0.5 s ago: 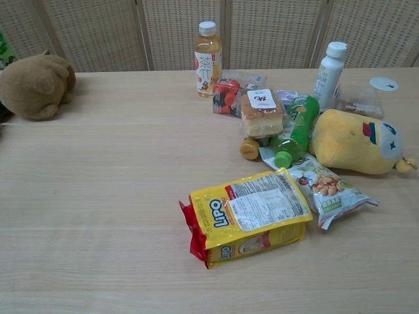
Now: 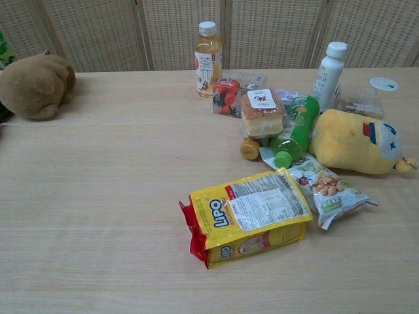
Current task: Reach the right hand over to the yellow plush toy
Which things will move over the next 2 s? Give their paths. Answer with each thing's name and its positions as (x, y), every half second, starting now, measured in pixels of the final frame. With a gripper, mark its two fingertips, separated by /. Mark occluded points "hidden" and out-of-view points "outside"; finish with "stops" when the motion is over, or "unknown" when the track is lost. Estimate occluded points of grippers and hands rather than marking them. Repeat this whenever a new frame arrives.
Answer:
robot gripper: outside (361, 84)/(384, 164) (340, 94)/(363, 167) (328, 97)/(345, 163) (329, 113)/(338, 152)

